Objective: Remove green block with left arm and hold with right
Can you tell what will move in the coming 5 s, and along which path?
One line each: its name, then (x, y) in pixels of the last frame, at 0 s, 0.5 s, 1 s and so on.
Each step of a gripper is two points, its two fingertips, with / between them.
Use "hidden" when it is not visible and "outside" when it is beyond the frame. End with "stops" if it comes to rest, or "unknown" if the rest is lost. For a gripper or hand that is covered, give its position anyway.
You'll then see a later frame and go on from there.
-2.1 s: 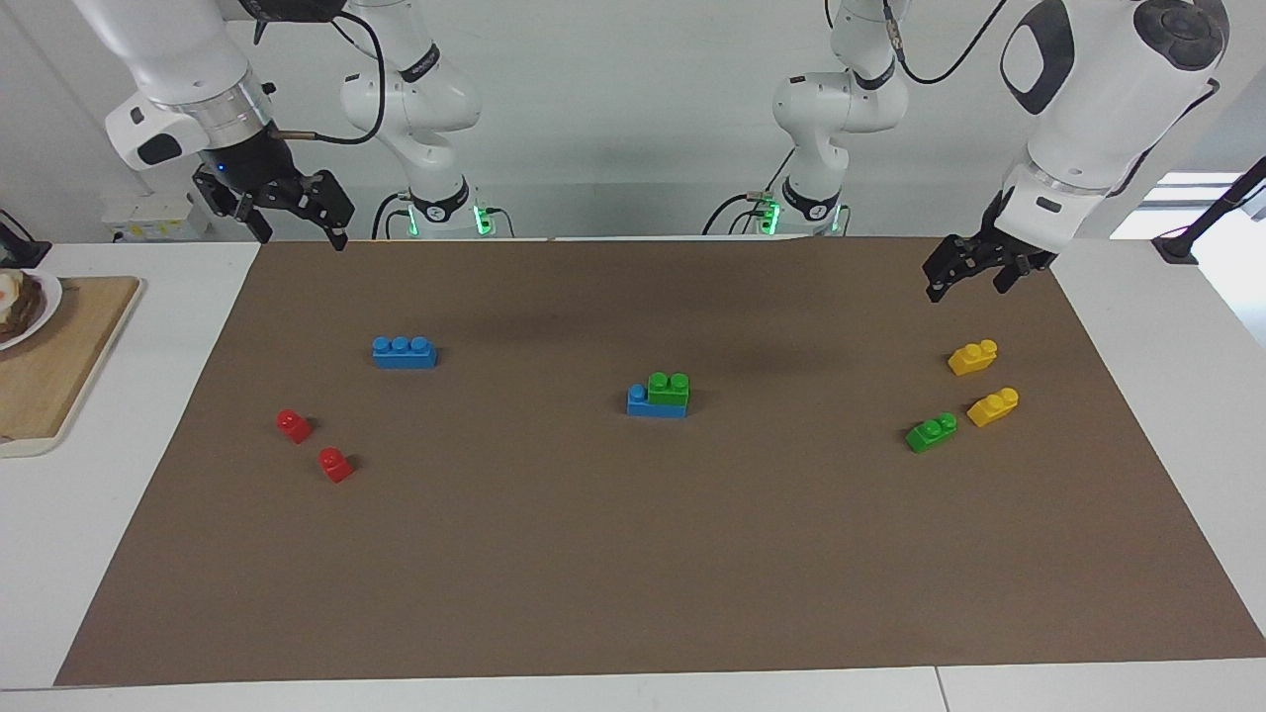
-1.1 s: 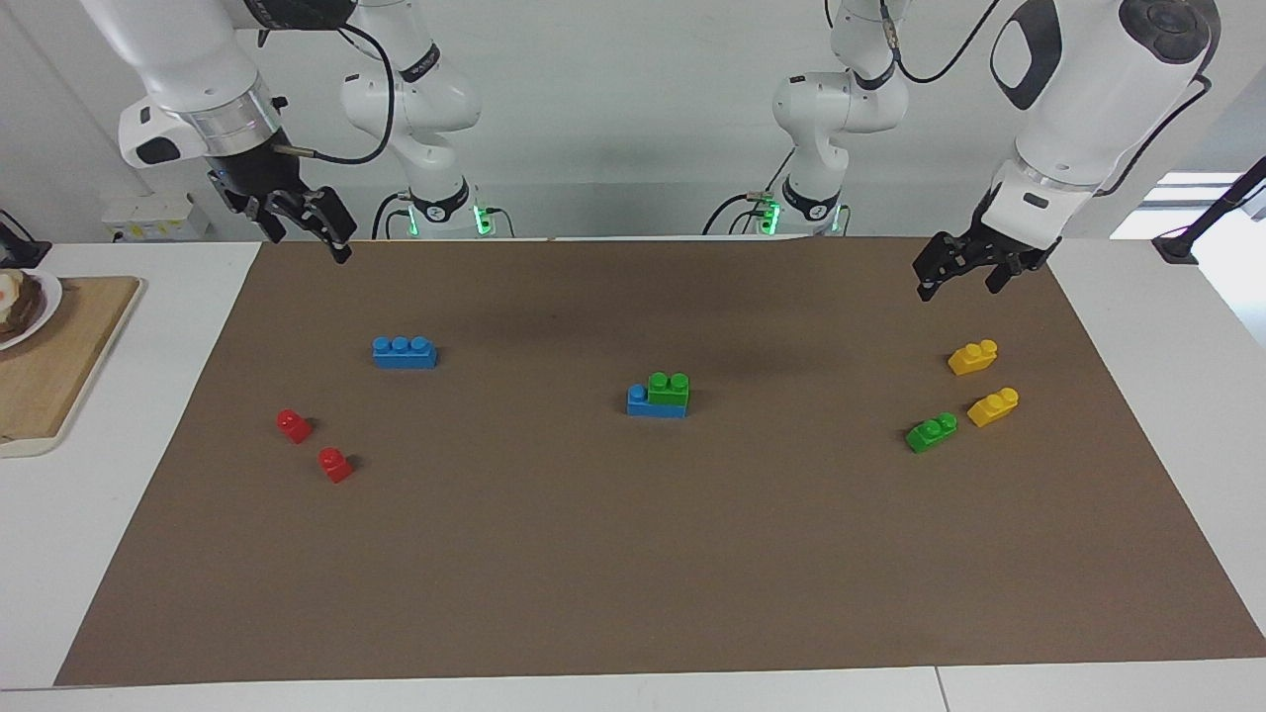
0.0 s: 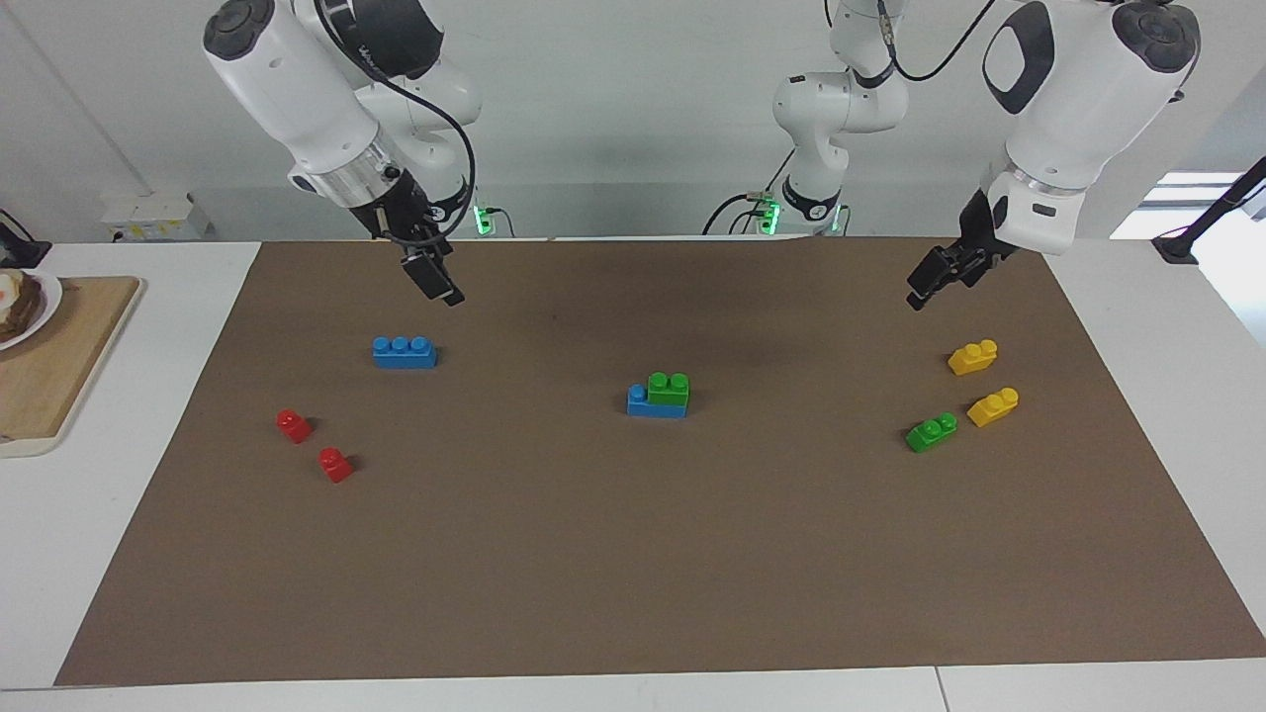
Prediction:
robot's left gripper: (919, 304)/(966, 282) (876, 321)/(907, 288) (867, 331)/(884, 292) (848, 342)/(851, 298) (790, 367)/(786, 318) (764, 392)/(753, 343) (723, 392)/(714, 345) (705, 395)/(696, 348) (698, 402)/(688, 356) (689, 409)/(680, 363) (676, 403)/(669, 357)
robot's right gripper: (447, 256)/(458, 300) (505, 281)/(506, 329) (545, 325)/(542, 374) (585, 345)/(583, 393) (615, 353)/(614, 399) (631, 367)/(631, 410) (635, 376)/(635, 419) (634, 383)/(633, 425) (640, 384)/(639, 421) (644, 398)/(644, 413) (650, 397)/(649, 413)

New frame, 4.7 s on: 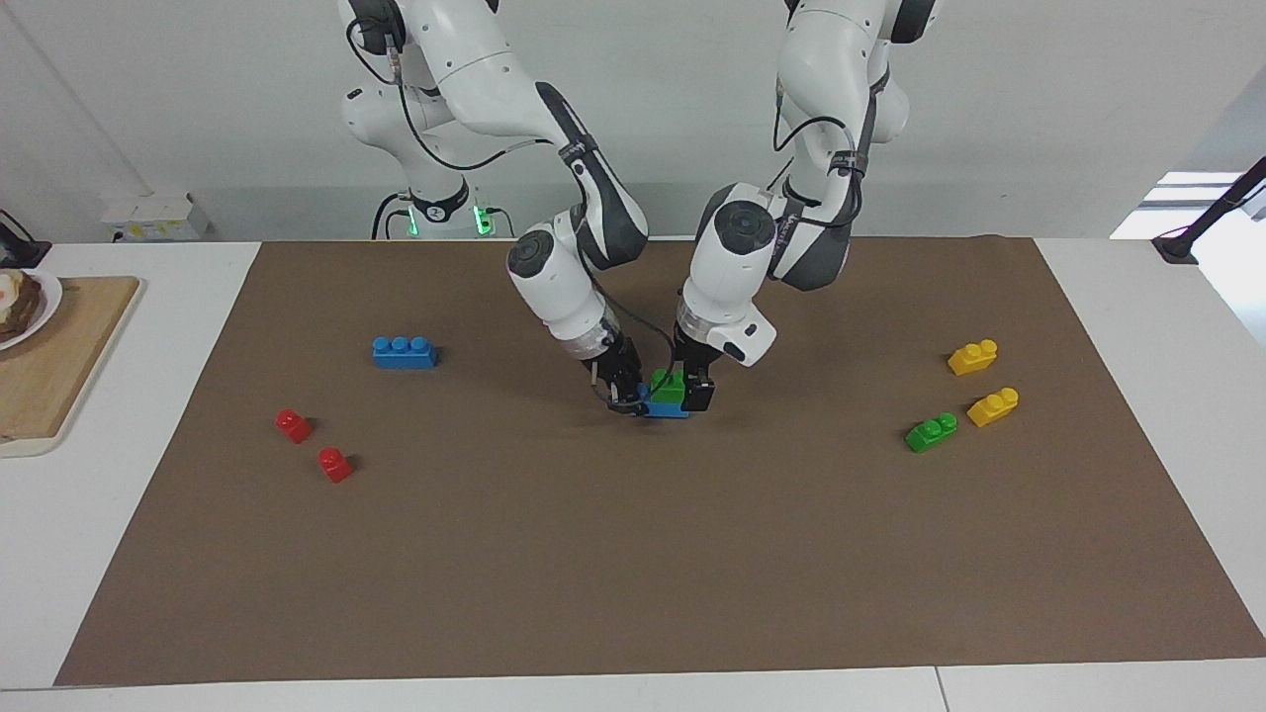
green block: (671, 388) (677, 390) (677, 390) (677, 388) (677, 384) (688, 375) (727, 341) (835, 326) (890, 324) (900, 340) (902, 357)
long blue block: (661, 401) (667, 403) (667, 403) (667, 403) (667, 403) (667, 403) (665, 403) (605, 409) (495, 422) (456, 417) (432, 411)
robot's left gripper: (688, 409)/(679, 363) (672, 401)/(666, 355) (679, 403)/(673, 357) (680, 400)/(675, 365) (681, 397)/(678, 380) (690, 390)/(687, 373) (729, 355)/(730, 337) (839, 339)/(844, 323) (887, 334)/(899, 324) (908, 343)/(925, 338) (891, 363)/(908, 358)
robot's right gripper: (646, 398)/(645, 413) (651, 397)/(650, 413) (651, 397)/(650, 412) (651, 397)/(650, 412) (651, 397)/(651, 412) (651, 397)/(650, 412) (650, 399)/(649, 414) (594, 407)/(593, 423) (480, 420)/(477, 438) (432, 413)/(429, 430) (419, 410)/(416, 427)

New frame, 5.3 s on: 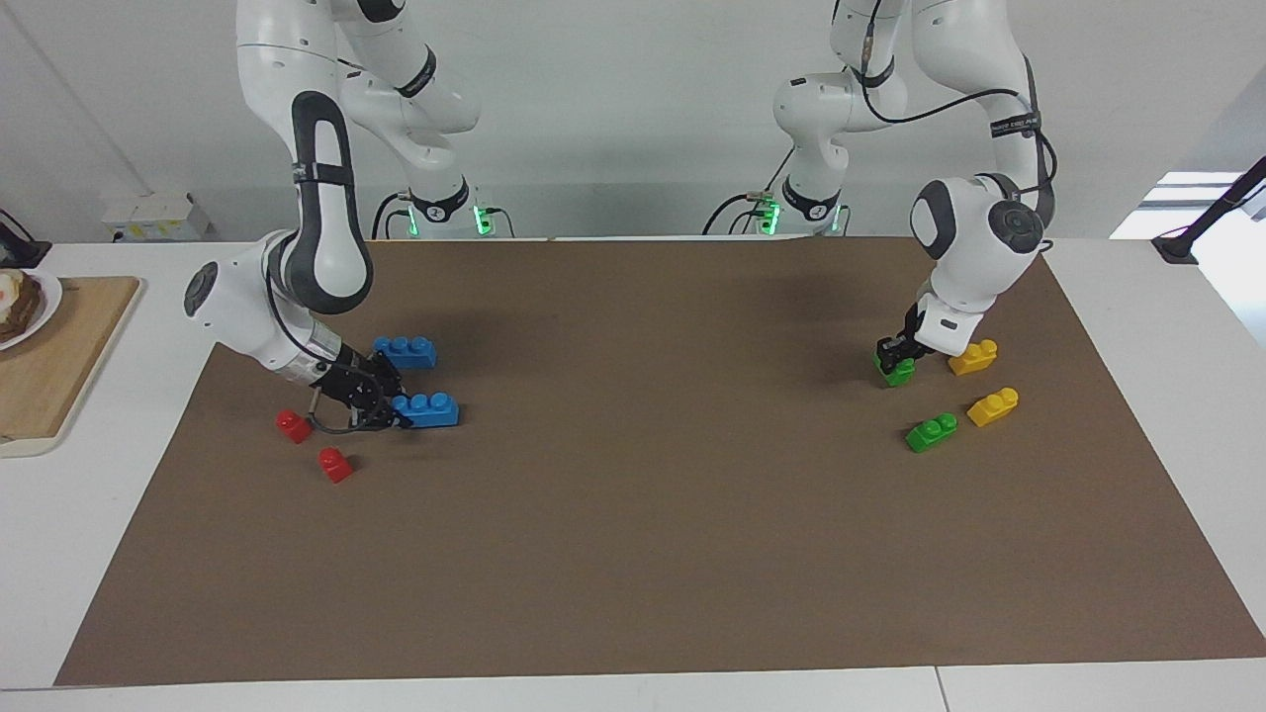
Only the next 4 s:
robot's left gripper: (887, 371)/(903, 366) (885, 376)/(901, 370) (879, 377)/(900, 369) (877, 374)/(920, 358) (904, 352)/(950, 336) (917, 336)/(965, 321) (939, 302)/(994, 290) (948, 296)/(1009, 288) (947, 299)/(1010, 291)
robot's right gripper: (413, 409)/(410, 425) (412, 408)/(409, 425) (410, 394)/(405, 432) (397, 367)/(392, 409) (353, 337)/(353, 381) (314, 312)/(349, 339) (257, 309)/(321, 319) (258, 305)/(325, 313) (263, 290)/(332, 297)

